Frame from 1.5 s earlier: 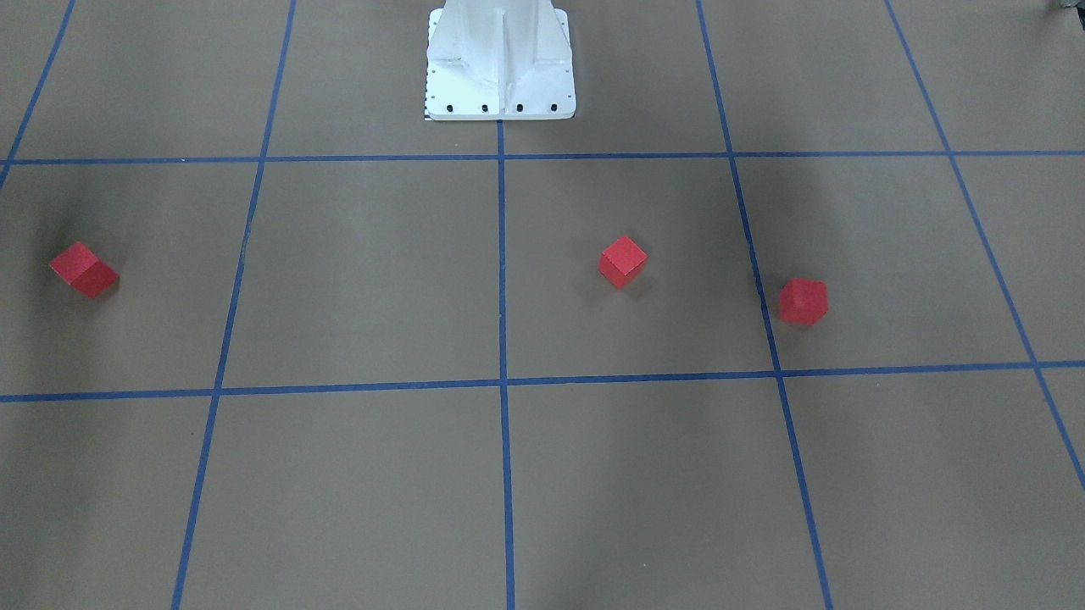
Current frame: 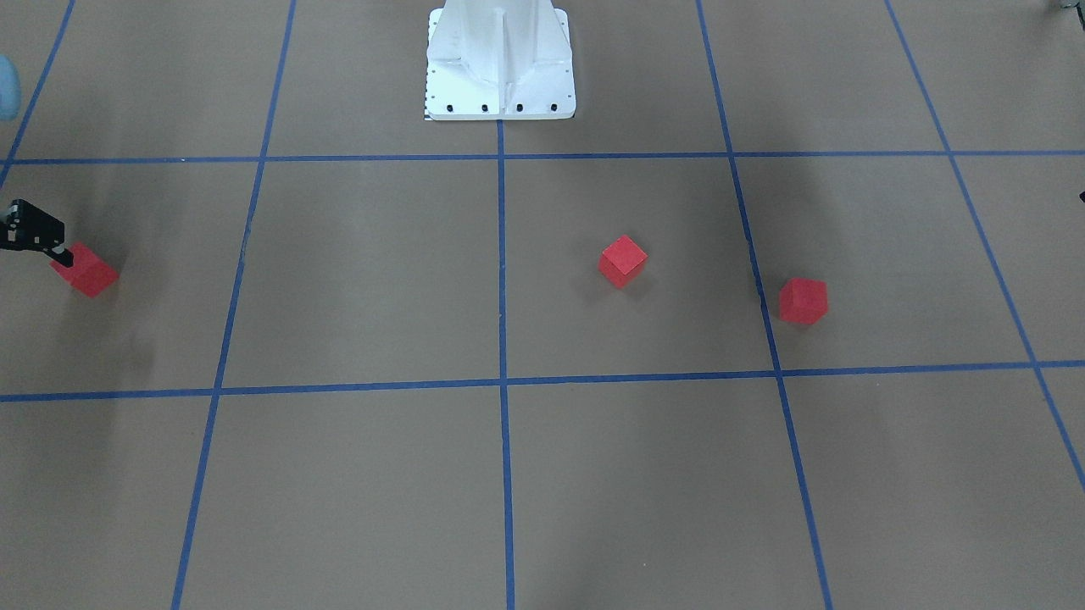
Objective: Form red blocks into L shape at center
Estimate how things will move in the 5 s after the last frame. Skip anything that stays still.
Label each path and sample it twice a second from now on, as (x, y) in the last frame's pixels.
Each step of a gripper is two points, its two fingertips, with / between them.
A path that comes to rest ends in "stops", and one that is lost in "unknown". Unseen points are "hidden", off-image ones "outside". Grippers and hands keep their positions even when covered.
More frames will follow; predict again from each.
red cube: (85, 269) (85, 269) (85, 269) (85, 269) (87, 271) (97, 278) (107, 286) (131, 294) (210, 298) (350, 273) (433, 265)
robot's left gripper: outside outside outside outside outside outside outside outside/(1069, 184) outside/(1060, 177) stops
robot's right gripper: (69, 267)/(2, 289) (114, 249)/(56, 274) (116, 248)/(65, 277) (112, 250)/(61, 281) (109, 249)/(52, 285) (105, 256)/(57, 288) (108, 253)/(76, 274) (144, 280)/(106, 294) (247, 290)/(210, 296) (378, 272)/(342, 274) (474, 259)/(439, 258)

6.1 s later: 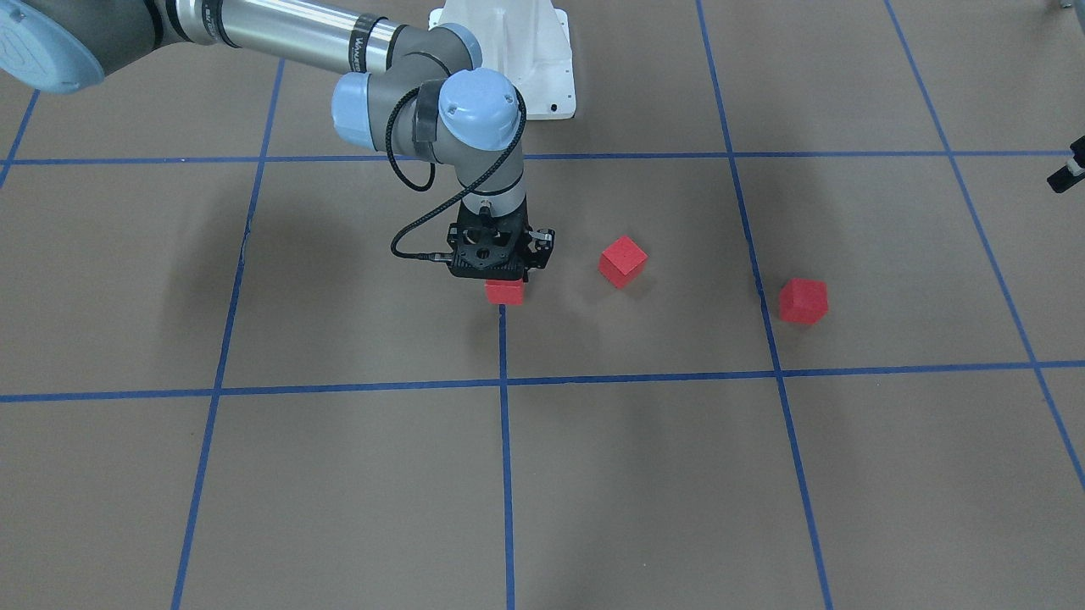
robot's left gripper: outside/(1055, 187) outside/(1055, 187) outside/(1055, 187) outside/(1055, 187) outside/(1054, 187) (1054, 196)/(1004, 196) (836, 209)/(789, 227) (701, 212)/(661, 243) (662, 227)/(623, 258) (649, 239)/(609, 270) (645, 242)/(605, 273)
robot's right gripper: (529, 281)/(495, 279) (521, 280)/(488, 279) (521, 278)/(488, 277) (522, 278)/(488, 278) (523, 278)/(488, 278) (535, 267)/(475, 270) (437, 261)/(374, 265) (378, 275)/(314, 279) stops

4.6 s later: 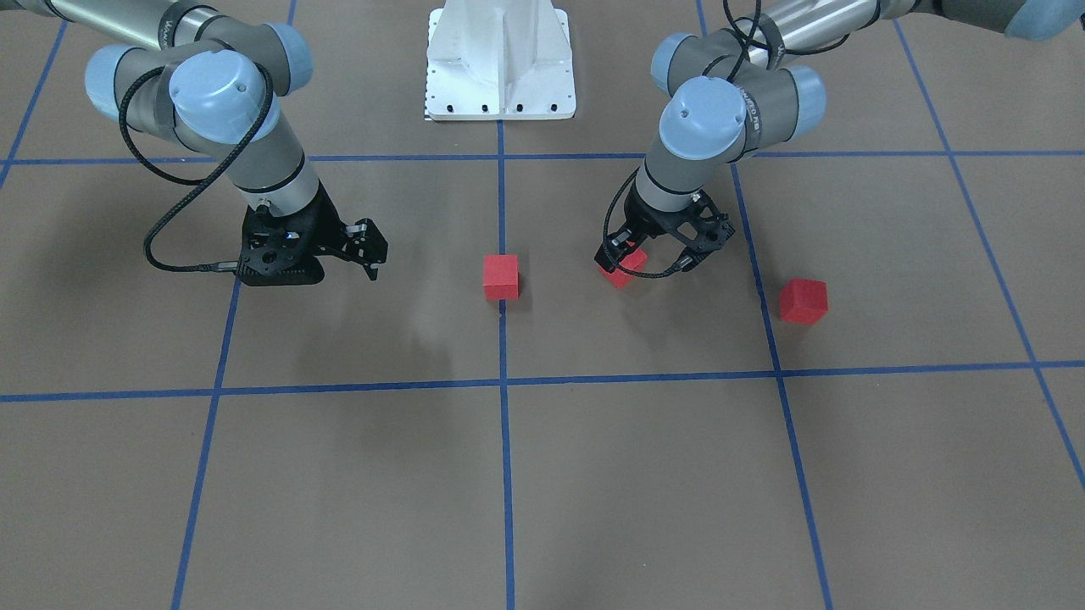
red cube: (622, 261) (622, 261) (622, 261) (610, 273) (589, 295) (568, 317) (542, 321) (516, 322) (503, 315) stops
robot's left gripper: (648, 239)/(608, 270) (644, 244)/(604, 275) (640, 259)/(606, 286) (638, 272)/(615, 290) (620, 294)/(589, 305) (586, 339)/(551, 340) (553, 360)/(518, 359) (532, 352)/(497, 352) (516, 334)/(481, 334) stops

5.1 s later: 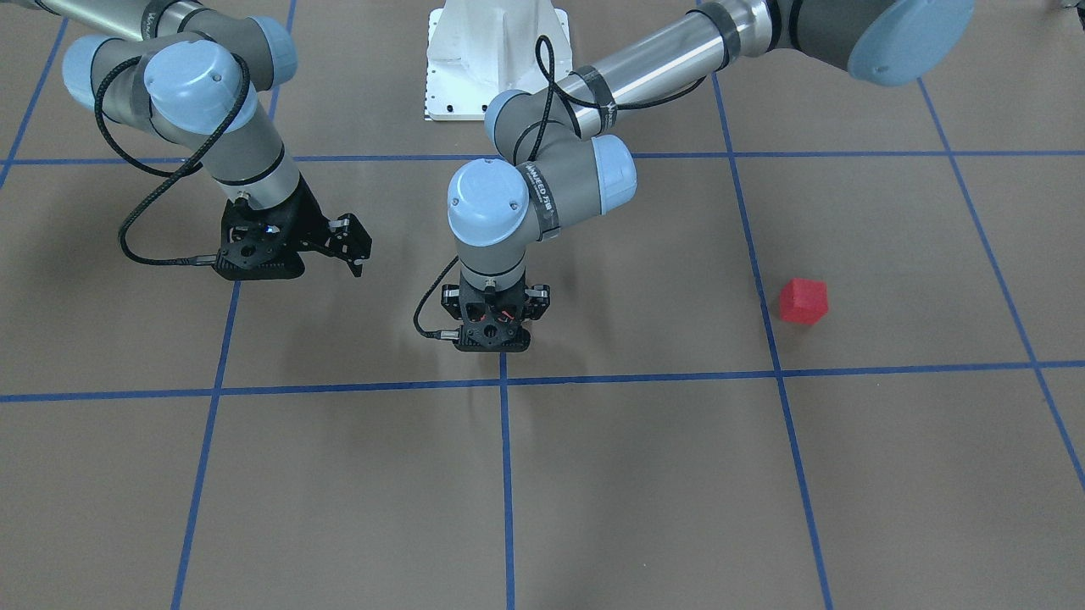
robot's left gripper: (514, 328)/(480, 327) (515, 327)/(480, 326) (517, 325)/(482, 325) (518, 324)/(484, 323) (518, 323)/(484, 323) (521, 323)/(487, 323) (529, 317)/(469, 316) (556, 295)/(495, 293) (703, 281)/(642, 279) (844, 289)/(780, 278) (855, 297)/(794, 283)

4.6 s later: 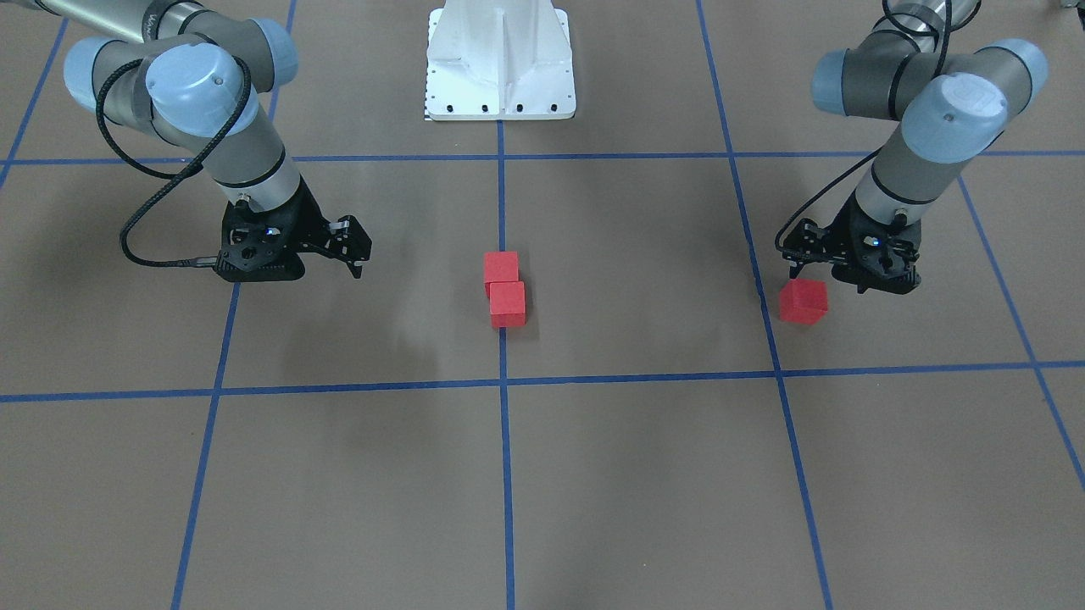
red cube: (804, 302) (804, 302) (804, 302) (804, 302) (802, 301) (801, 299) (803, 296) (740, 296) (659, 297) (582, 302) (565, 307)
robot's left gripper: (854, 290)/(791, 277) (853, 299)/(792, 285) (842, 304)/(782, 293) (835, 305)/(776, 295) (827, 312)/(774, 303) (830, 305)/(794, 300) (817, 294)/(783, 304) (684, 288)/(663, 315) (601, 276)/(594, 308) (584, 297)/(583, 329) (569, 299)/(570, 330)

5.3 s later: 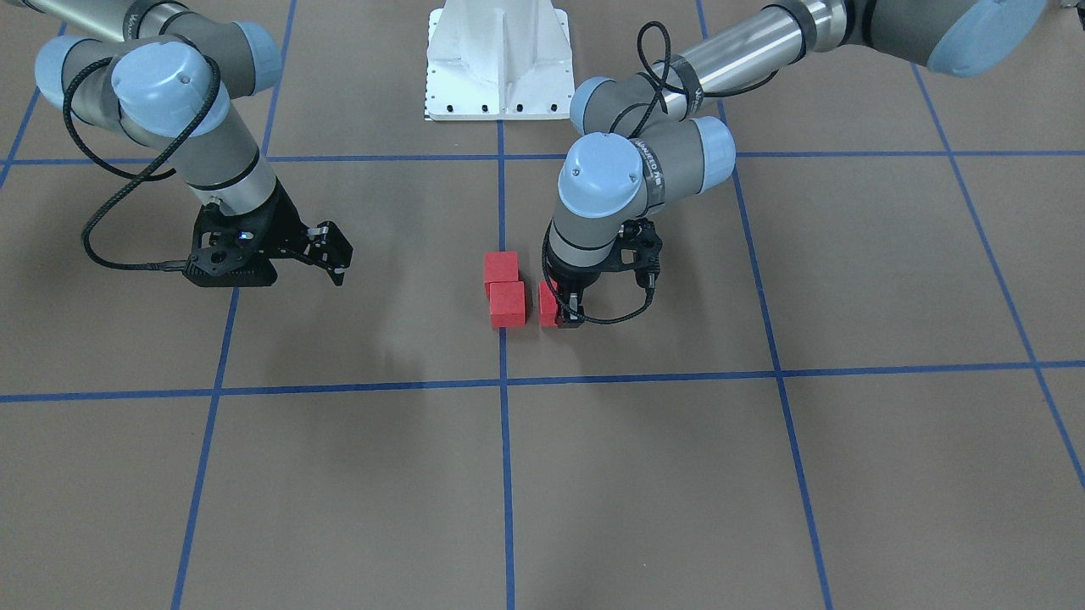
robot's left gripper: (555, 290)/(556, 322) (546, 289)/(547, 320) (544, 290)/(546, 321) (544, 290)/(546, 322) (540, 289)/(543, 321) (540, 287)/(542, 322) (537, 273)/(539, 326) (547, 261)/(547, 317) (699, 217)/(685, 267) (921, 214)/(884, 246) outside/(1061, 231)
robot's right gripper: (336, 282)/(272, 283) (324, 283)/(260, 285) (322, 284)/(259, 285) (322, 284)/(259, 286) (322, 284)/(259, 286) (322, 284)/(259, 286) (322, 284)/(259, 286) (315, 287)/(251, 288) (219, 296)/(153, 299) (26, 290)/outside outside

